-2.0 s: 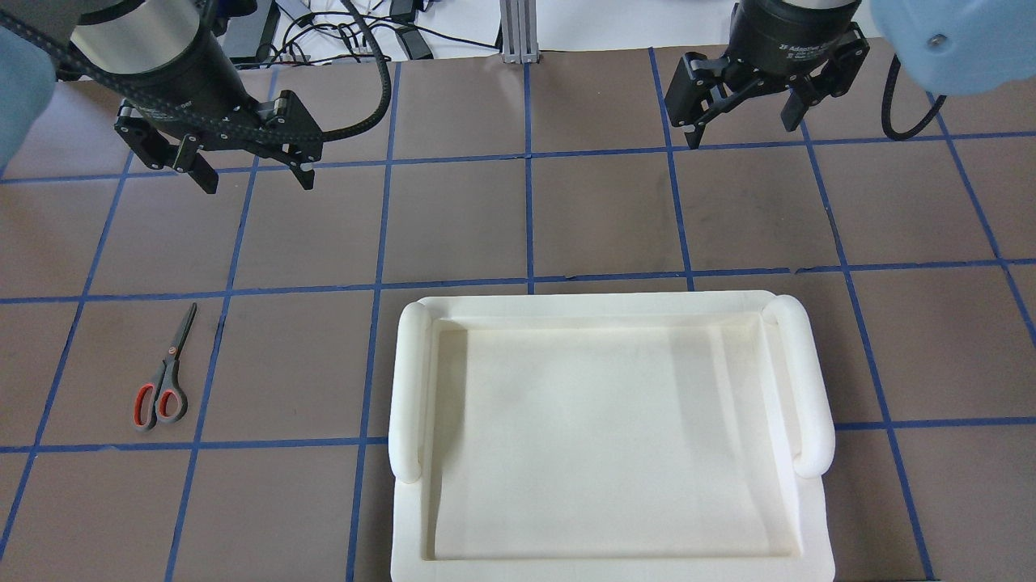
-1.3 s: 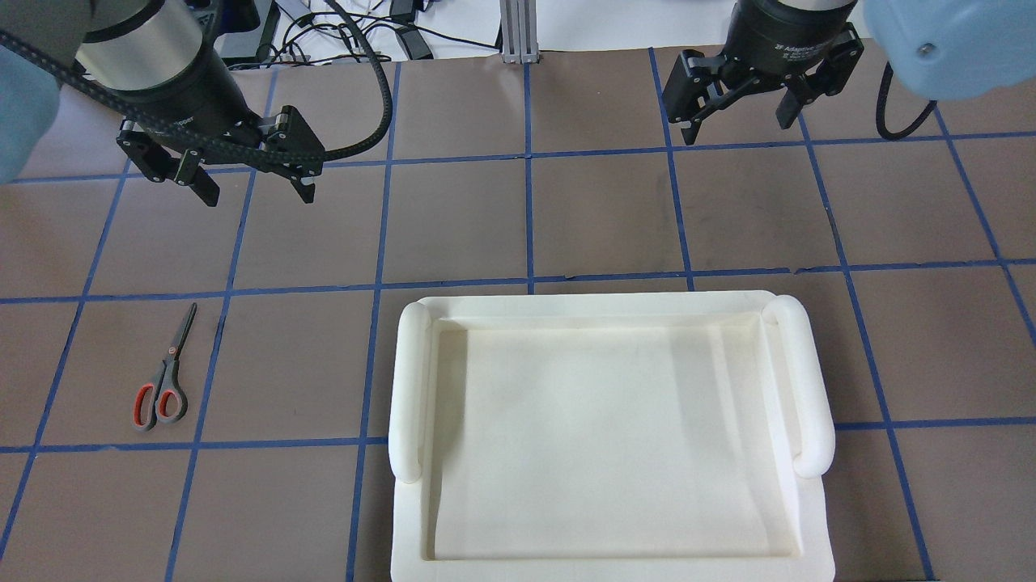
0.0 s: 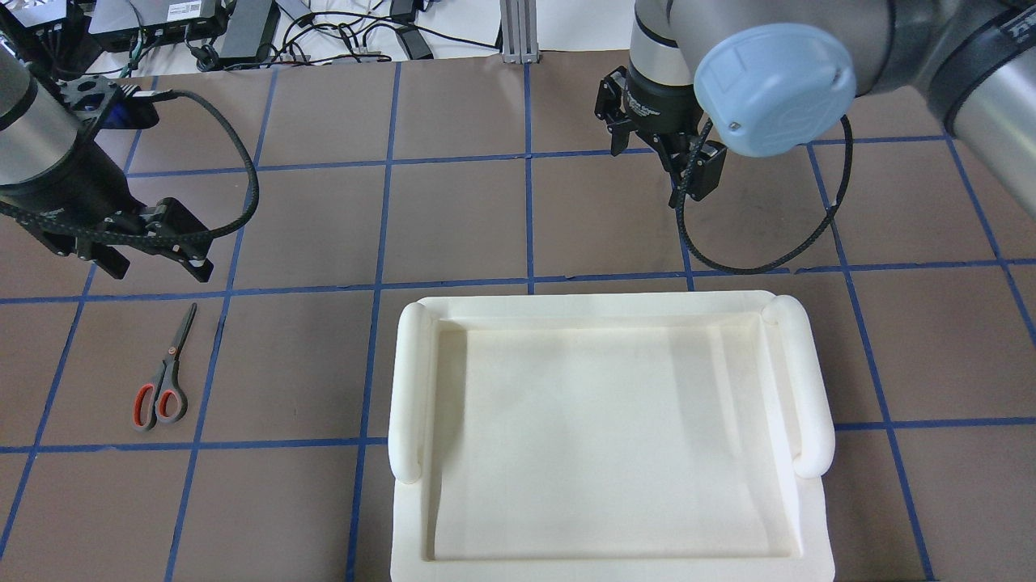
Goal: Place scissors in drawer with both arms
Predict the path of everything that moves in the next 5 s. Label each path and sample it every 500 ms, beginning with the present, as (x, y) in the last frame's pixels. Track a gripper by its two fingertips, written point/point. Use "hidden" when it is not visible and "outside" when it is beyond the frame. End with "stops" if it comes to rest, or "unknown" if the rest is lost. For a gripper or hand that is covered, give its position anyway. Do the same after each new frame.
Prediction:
robot's left gripper: (131, 273)/(209, 276) (106, 316)/(178, 307) (147, 336)/(210, 327) (140, 342)/(199, 336) (126, 343)/(182, 342) (140, 350)/(194, 353) (148, 357)/(200, 360) (154, 362)/(195, 365) (167, 366)/(187, 367) (166, 364)/(184, 366) (162, 359)/(179, 361)
robot's right gripper: (623, 154)/(676, 201) (591, 189)/(620, 243) (573, 223)/(591, 275) (565, 248)/(581, 296) (570, 261)/(585, 309) (568, 267)/(581, 314) (571, 275)/(581, 322) (571, 280)/(581, 325) (570, 280)/(580, 325) (570, 284)/(580, 328) (566, 290)/(576, 334)

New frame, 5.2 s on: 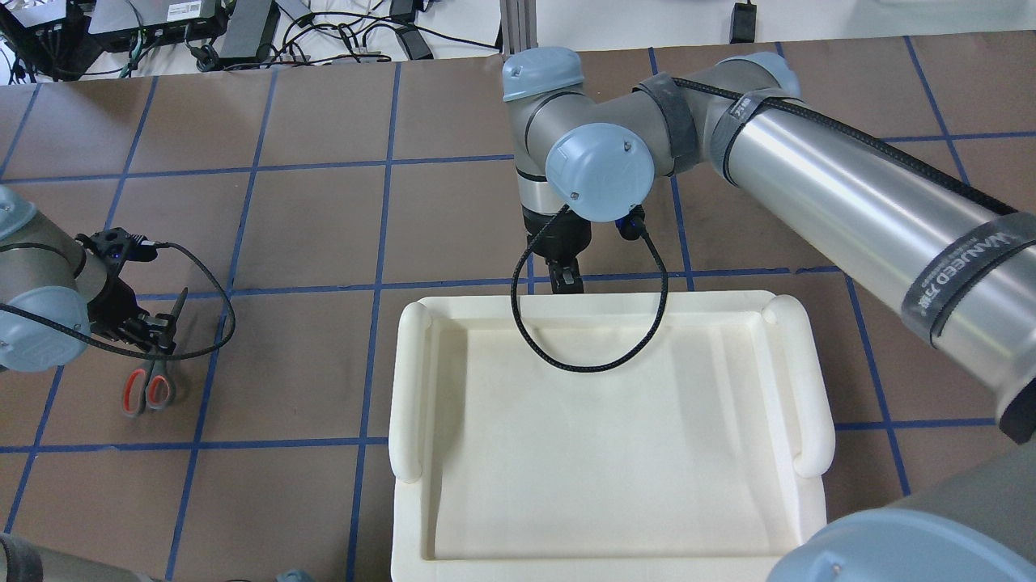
red and grey scissors: (157, 360) (131, 312) (157, 246) (246, 201) (292, 214) (299, 219) stops
wooden drawer with white handle: hidden hidden (577, 365) (576, 349) (573, 333) (577, 319) (580, 309) (576, 300) (575, 293) (575, 288) (576, 282)
robot's left gripper: (156, 350)/(173, 351) (128, 302)/(146, 304) (143, 228)/(165, 227) (243, 183)/(267, 177) (278, 195)/(304, 190) (286, 197)/(312, 192) stops
robot's right gripper: (564, 292)/(575, 335) (558, 279)/(569, 324) (550, 259)/(568, 304) (544, 237)/(565, 283) (540, 220)/(562, 266) (544, 210)/(568, 254) (547, 199)/(572, 242) (542, 192)/(569, 235) (539, 186)/(566, 227) (541, 180)/(568, 221) (541, 175)/(569, 216)

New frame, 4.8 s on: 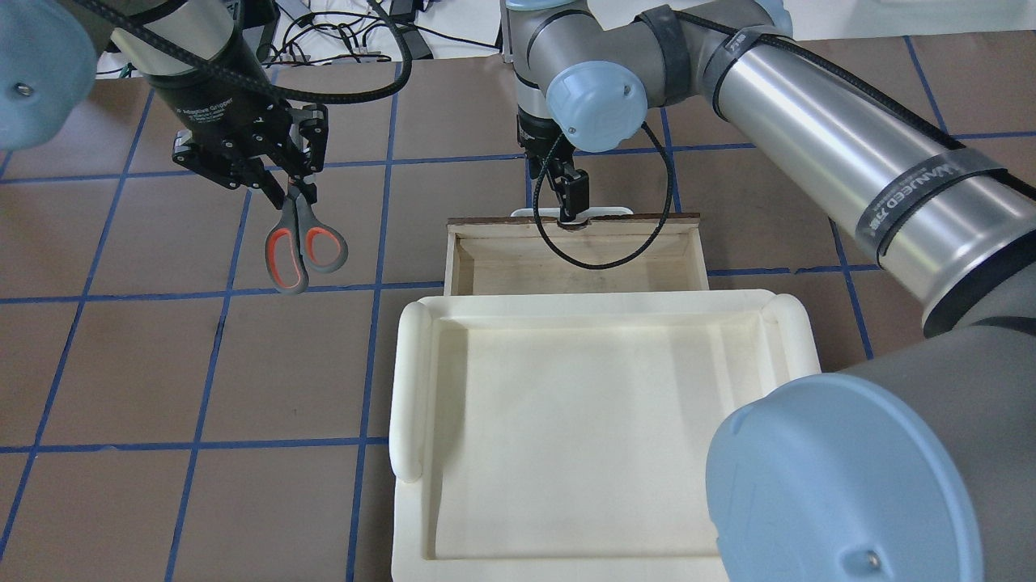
red and grey scissors: (301, 223) (301, 223) (300, 223) (299, 224) (298, 226) (297, 228) (299, 231) (306, 235) (332, 239) (404, 250) (507, 267)
robot's left gripper: (287, 204)/(312, 199) (286, 204)/(312, 198) (286, 204)/(311, 198) (285, 204)/(311, 198) (286, 205)/(311, 200) (285, 206)/(311, 201) (288, 208)/(313, 209) (320, 213)/(337, 226) (345, 221)/(348, 241) (427, 237)/(426, 257) (531, 262)/(529, 282)
robot's right gripper: (541, 178)/(569, 219) (540, 173)/(569, 214) (538, 168)/(567, 209) (544, 150)/(577, 193) (598, 109)/(659, 142) (661, 106)/(739, 118) (675, 104)/(756, 108) (681, 106)/(762, 102) (684, 99)/(766, 95) (692, 97)/(773, 90) (699, 93)/(780, 88)

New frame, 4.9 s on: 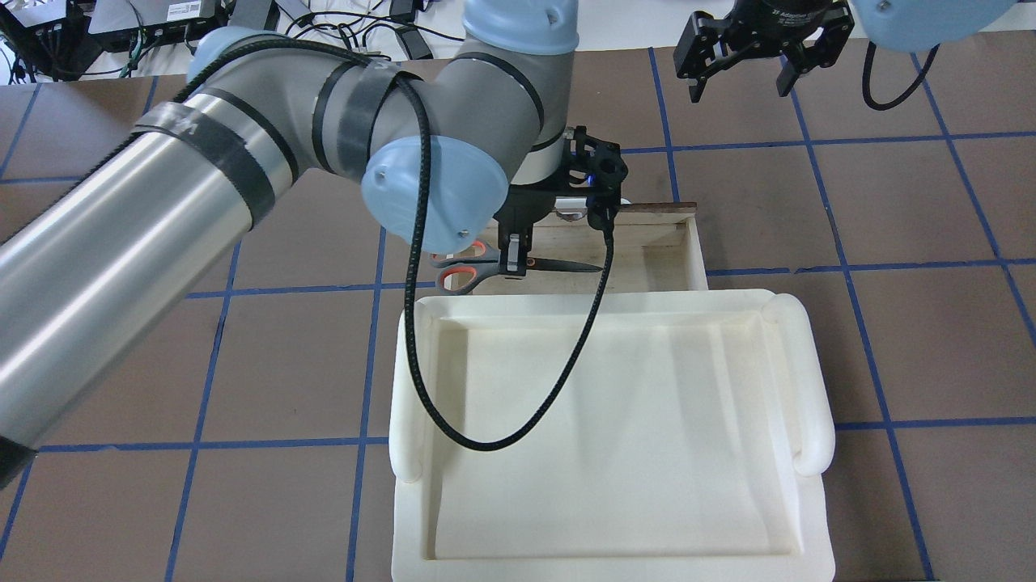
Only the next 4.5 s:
red and grey scissors: (500, 265) (537, 276) (563, 287) (565, 296) stops
robot's left gripper: (515, 257)/(513, 276) (568, 275)/(566, 294) (575, 282)/(573, 301) (578, 261)/(576, 320) (573, 233)/(573, 296) (504, 156)/(521, 222) (373, 132)/(438, 174) (261, 151)/(346, 160) (265, 162)/(351, 156) (262, 170)/(348, 164)
robot's right gripper: (697, 95)/(778, 89) (705, 92)/(786, 88) (706, 97)/(787, 93) (706, 100)/(787, 96) (706, 98)/(788, 95) (705, 101)/(788, 98) (689, 120)/(772, 117) (683, 127)/(766, 123) (688, 133)/(772, 128) (700, 134)/(786, 126)

